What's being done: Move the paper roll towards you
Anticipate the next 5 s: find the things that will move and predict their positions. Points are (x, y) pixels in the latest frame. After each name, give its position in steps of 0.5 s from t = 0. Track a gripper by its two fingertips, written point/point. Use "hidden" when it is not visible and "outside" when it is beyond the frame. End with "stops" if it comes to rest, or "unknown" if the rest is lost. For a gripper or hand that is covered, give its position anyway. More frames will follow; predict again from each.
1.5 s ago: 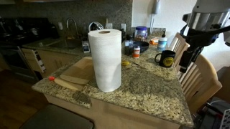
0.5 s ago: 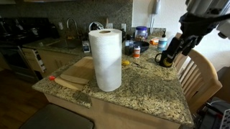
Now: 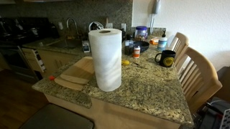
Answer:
gripper: outside outside outside outside (124, 25)/(100, 20) (122, 27)/(100, 21) (123, 29)/(101, 23) (122, 38)/(101, 33) (122, 37)/(101, 32) (122, 36)/(101, 32) (123, 35)/(103, 30)

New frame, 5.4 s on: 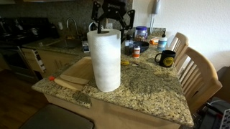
white paper towel roll: (105, 60) (106, 59) (105, 59) (105, 60) (105, 60) (105, 60) (103, 60) (103, 59) (107, 59) (119, 49) (130, 45)
gripper: (120, 39)/(100, 33) (122, 37)/(102, 32) (122, 36)/(103, 31) (122, 34)/(103, 29) (122, 36)/(102, 31) (122, 37)/(102, 32) (119, 47)/(101, 43) (118, 47)/(100, 43) (118, 46)/(107, 43) (127, 39)/(122, 38) (145, 14)/(139, 14)

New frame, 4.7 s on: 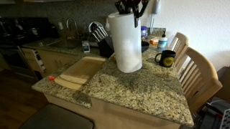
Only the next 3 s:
white paper towel roll: (126, 42) (132, 47) (138, 51) (143, 55) stops
gripper: (135, 27)/(129, 27) (154, 11)/(148, 12) (157, 26)/(152, 26) (151, 39)/(146, 39) (151, 40)/(145, 40) (155, 39)/(141, 36) (161, 29)/(141, 25)

